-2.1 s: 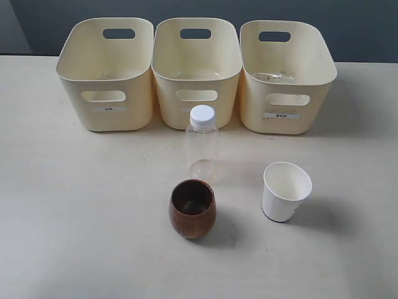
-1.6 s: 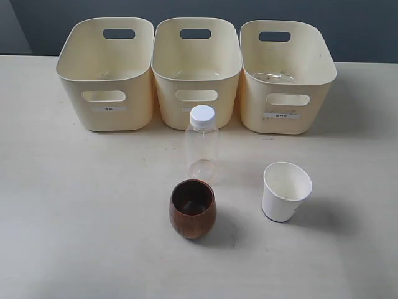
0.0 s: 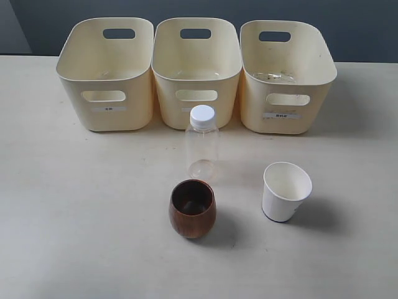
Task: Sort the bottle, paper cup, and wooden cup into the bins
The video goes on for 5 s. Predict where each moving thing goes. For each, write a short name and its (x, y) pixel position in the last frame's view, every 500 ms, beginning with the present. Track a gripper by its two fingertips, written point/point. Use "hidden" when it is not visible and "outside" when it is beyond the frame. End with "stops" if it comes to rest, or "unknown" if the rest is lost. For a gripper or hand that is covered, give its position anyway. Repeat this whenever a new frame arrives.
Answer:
clear plastic bottle with white cap: (202, 145) (202, 145) (202, 145) (202, 145) (202, 145) (202, 145) (219, 111) (243, 65) (266, 20) (270, 38) (270, 68)
black robot gripper: outside (258, 77)/(279, 108) (200, 106)/(217, 129) (182, 118)/(203, 128) (182, 123)/(202, 133) (186, 123)/(195, 135) outside outside outside outside (248, 43)/(262, 49)

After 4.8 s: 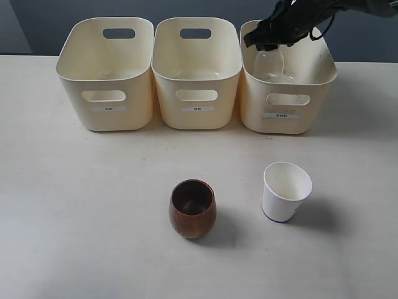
clear plastic bottle with white cap: (269, 66) (272, 73) (275, 80) (279, 81) (283, 81) (284, 81) (284, 81) hidden (284, 81) stops
white paper cup: (285, 191) (285, 191) (285, 191) (285, 191) (285, 191) (285, 191) (285, 191) (285, 191) (285, 191) (286, 191) (284, 178)
black robot gripper: (247, 42)/(261, 48) (250, 44)/(264, 52) (253, 47)/(268, 57) (259, 33)/(271, 45) (266, 16)/(276, 29) (259, 19)/(266, 32) (242, 42)/(248, 52) (247, 133)/(257, 156) (259, 180)/(273, 203) (249, 186)/(264, 205) (244, 177)/(259, 193)

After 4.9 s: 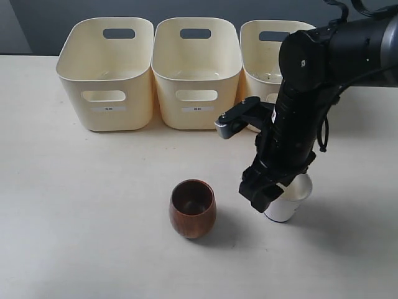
white paper cup: (286, 192) (276, 122) (255, 68) (218, 40) (214, 51) (215, 68) (212, 75) (205, 82) (199, 89) stops
black robot gripper: (244, 191)/(259, 209) (243, 120)/(258, 131) (226, 69)/(241, 74) (187, 48)/(200, 49) (191, 61)/(203, 60) (197, 80)/(207, 76) (193, 91)/(202, 89) (190, 94)/(199, 92) (188, 88)/(198, 86) (178, 44)/(188, 47) (169, 71)/(180, 76)

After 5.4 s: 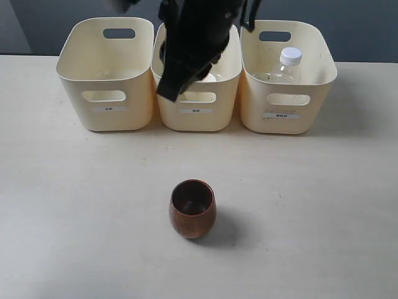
brown wooden cup: (193, 209) (193, 209) (193, 209) (193, 209) (193, 208) (191, 208) (189, 207) (159, 151) (134, 87) (115, 36) (109, 36)
black robot gripper: (161, 93)/(173, 98) (163, 166)/(179, 168) (164, 226)/(183, 225) (162, 227)/(181, 225) (162, 228)/(180, 221) (165, 229)/(181, 220) (169, 231)/(183, 219) (145, 178)/(159, 166) (112, 109)/(127, 100) (86, 54)/(102, 47) (90, 61)/(104, 52)

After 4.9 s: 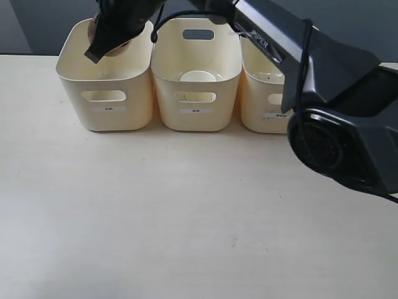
brown wooden cup: (110, 35) (116, 41) (128, 55) (127, 65) (127, 66) (124, 70) (114, 84) stops
black robot gripper: (90, 59)/(105, 49) (97, 68)/(111, 59) (110, 74)/(123, 67) (111, 82)/(124, 74) (110, 82)/(124, 74) (110, 81)/(126, 74) (109, 77)/(131, 72) (101, 55)/(122, 54) (94, 21)/(110, 24) outside outside

